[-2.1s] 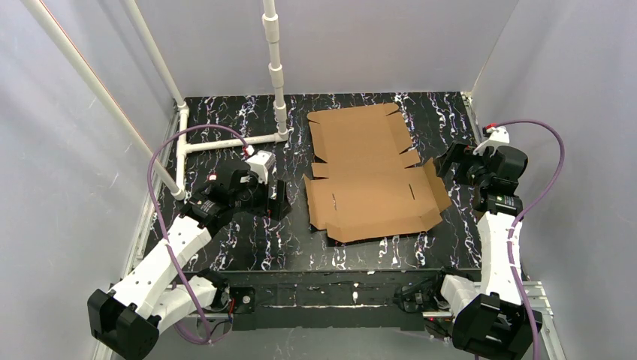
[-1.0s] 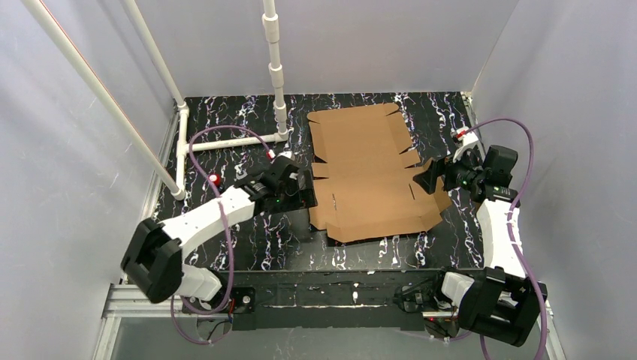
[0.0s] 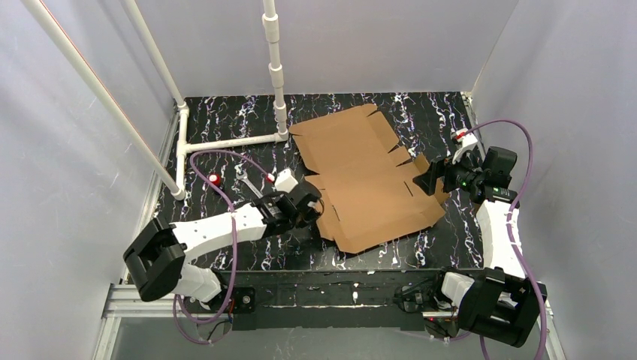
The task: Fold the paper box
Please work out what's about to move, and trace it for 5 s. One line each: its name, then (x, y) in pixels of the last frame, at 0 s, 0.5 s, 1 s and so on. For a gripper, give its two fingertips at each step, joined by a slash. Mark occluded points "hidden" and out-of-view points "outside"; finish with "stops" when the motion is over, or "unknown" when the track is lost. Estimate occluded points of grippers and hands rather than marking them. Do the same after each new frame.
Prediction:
brown cardboard box: (366, 179) (368, 182) (368, 182) (368, 182) (367, 184) (367, 185) (362, 184) (338, 177) (333, 187) (333, 192) (334, 195)
robot's left gripper: (315, 212)/(315, 212) (313, 230)/(334, 223) (291, 179)/(312, 170) (297, 178)/(315, 166) (302, 170)/(314, 162) (308, 165)/(309, 164) (297, 168)/(297, 168) (275, 171)/(276, 170) (274, 189)/(275, 189) (276, 192)/(277, 192) (277, 193)/(279, 193)
robot's right gripper: (415, 178)/(436, 170) (415, 186)/(435, 180) (414, 187)/(434, 179) (413, 186)/(433, 178) (413, 186)/(432, 178) (413, 186)/(432, 178) (414, 186)/(433, 178) (413, 190)/(431, 180) (401, 189)/(415, 178) (402, 183)/(410, 176) (400, 181)/(400, 181)

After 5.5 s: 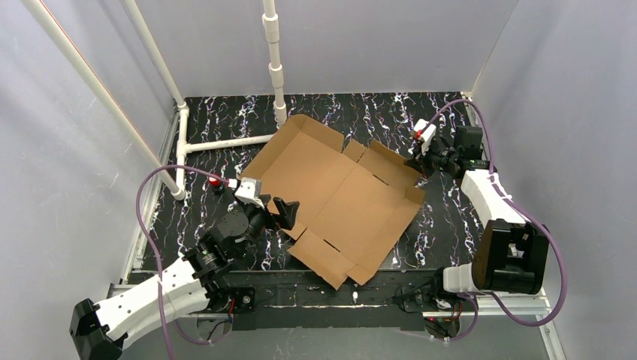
brown cardboard box: (335, 199) (335, 198) (335, 197) (335, 195) (335, 191) (335, 188) (335, 186) (343, 186) (346, 186) (346, 182) (346, 178)
robot's left gripper: (271, 195)/(298, 200) (256, 182)/(280, 174) (263, 212)/(275, 192) (267, 204)/(271, 195) (269, 186)/(269, 185) (268, 178)/(268, 177) (275, 187)/(276, 187) (289, 183)/(289, 183) (287, 179)/(288, 179) (283, 179)/(284, 179) (290, 172)/(291, 173)

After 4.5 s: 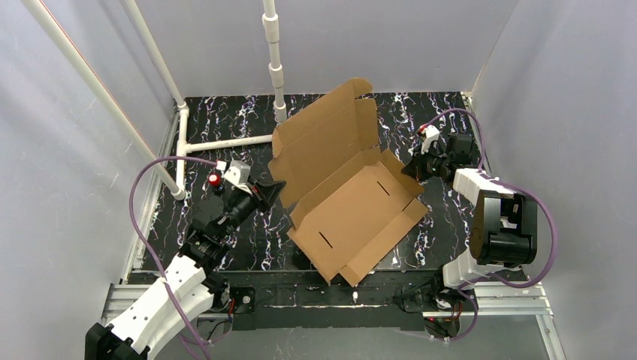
brown cardboard box: (346, 182) (346, 178) (348, 169) (351, 164) (355, 162) (358, 169) (360, 177) (362, 183) stops
robot's left gripper: (284, 179)/(284, 179) (289, 177)/(290, 178) (291, 168)/(292, 169) (300, 164)/(300, 165) (307, 151)/(308, 152) (308, 149)/(309, 150) (310, 159)/(311, 159) (310, 164)/(311, 165) stops
robot's right gripper: (404, 170)/(404, 170) (403, 166)/(403, 166) (404, 160)/(404, 160) (405, 160)/(405, 160) (408, 150)/(408, 150) (406, 152)/(406, 152) (404, 165)/(406, 162) (402, 163)/(414, 151) (415, 139)/(427, 121) (410, 127)/(413, 120) (411, 123)/(411, 123)

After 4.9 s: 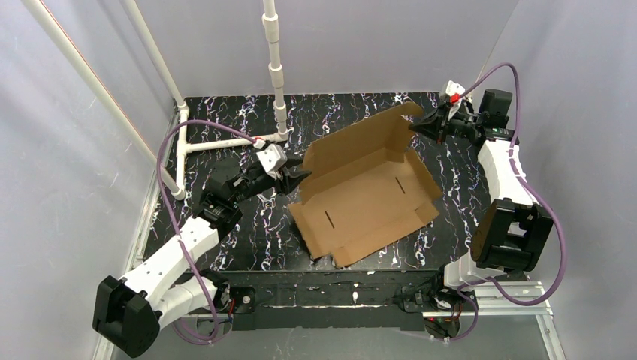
robot's left gripper: (305, 160)/(311, 170) (290, 131)/(311, 154) (319, 140)/(339, 159) (329, 146)/(335, 153) (328, 146)/(336, 156) (328, 150)/(333, 156) stops

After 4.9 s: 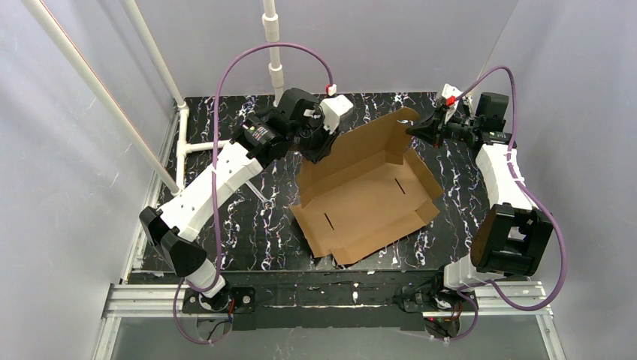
brown cardboard box: (366, 187) (368, 190) (365, 189) (364, 187) (358, 176) (350, 162) (349, 164) (349, 171) (348, 180) (349, 175) (351, 170)
robot's left gripper: (326, 148)/(330, 152) (329, 151)/(329, 151) (317, 150)/(318, 150) (314, 147)/(315, 148) (311, 131)/(311, 132) (316, 124)/(317, 125) (328, 139)/(328, 139) (323, 149)/(323, 149) (319, 155)/(319, 155) (317, 148)/(317, 149) (321, 140)/(321, 141)
robot's right gripper: (407, 129)/(407, 129) (405, 134)/(408, 126) (403, 161)/(419, 148) (408, 165)/(420, 157) (412, 154)/(412, 154) (409, 139)/(409, 139) (407, 150)/(407, 150) (405, 156)/(405, 156) (404, 164)/(404, 164) (406, 155)/(406, 155) (405, 150)/(405, 150)

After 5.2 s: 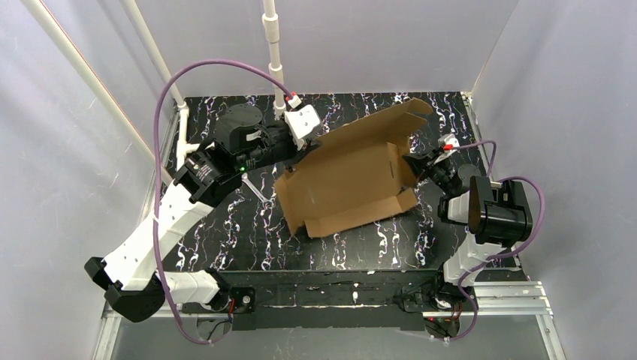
brown cardboard box: (352, 170) (359, 177) (359, 179) (358, 178) (357, 163) (351, 156) (358, 179) (349, 158) (342, 152) (341, 165) (341, 162)
robot's left gripper: (322, 142)/(323, 143) (322, 144)/(323, 145) (317, 138)/(318, 139) (316, 135)/(316, 136) (314, 119)/(314, 120) (322, 123)/(322, 124) (325, 136)/(325, 137) (325, 117)/(326, 118) (315, 113)/(315, 114) (314, 122)/(314, 123) (311, 103)/(311, 104)
robot's right gripper: (404, 153)/(405, 153) (405, 157)/(410, 153) (406, 156)/(415, 143) (400, 155)/(401, 152) (400, 130)/(400, 130) (389, 135)/(389, 135) (390, 157)/(390, 157) (391, 139)/(391, 139) (374, 134)/(374, 134) (374, 145)/(374, 145) (378, 116)/(378, 116)

